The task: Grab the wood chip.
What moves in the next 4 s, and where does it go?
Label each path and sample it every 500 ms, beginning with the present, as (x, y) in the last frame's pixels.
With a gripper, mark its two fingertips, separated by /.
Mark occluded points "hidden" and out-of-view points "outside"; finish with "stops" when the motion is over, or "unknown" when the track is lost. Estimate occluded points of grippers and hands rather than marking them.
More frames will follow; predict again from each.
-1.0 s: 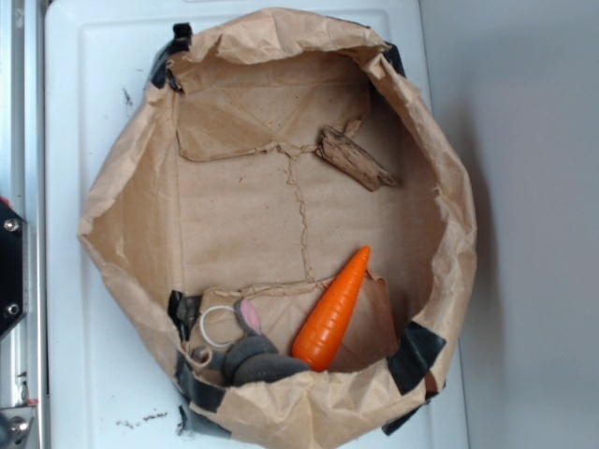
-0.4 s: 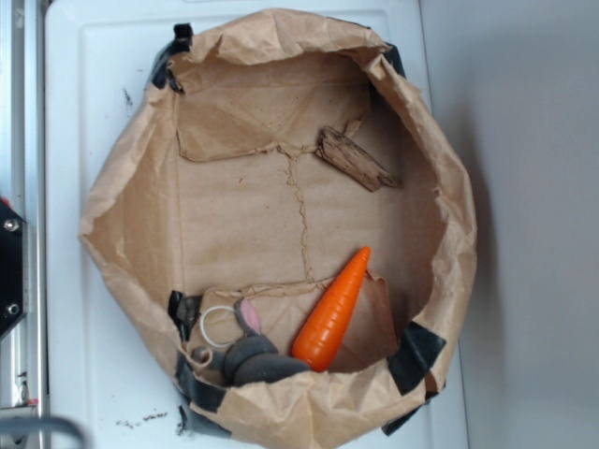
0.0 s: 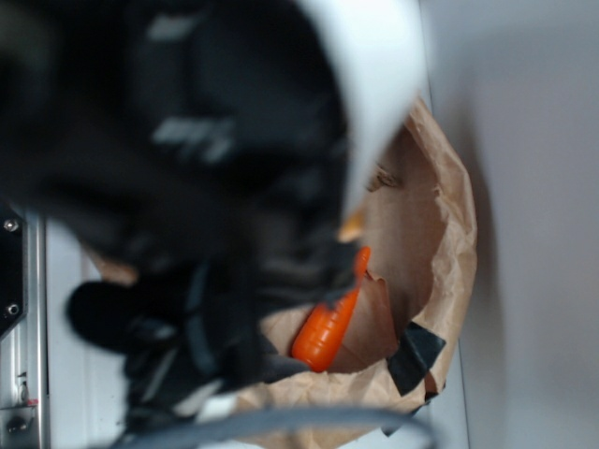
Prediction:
black robot gripper: (281, 159)/(234, 243) (363, 153)/(319, 226) (407, 147)/(366, 211) (395, 140)/(357, 200) (384, 134)/(348, 189) (377, 134)/(346, 182) (374, 138)/(349, 177) (371, 142)/(352, 172) (376, 117)/(360, 142)

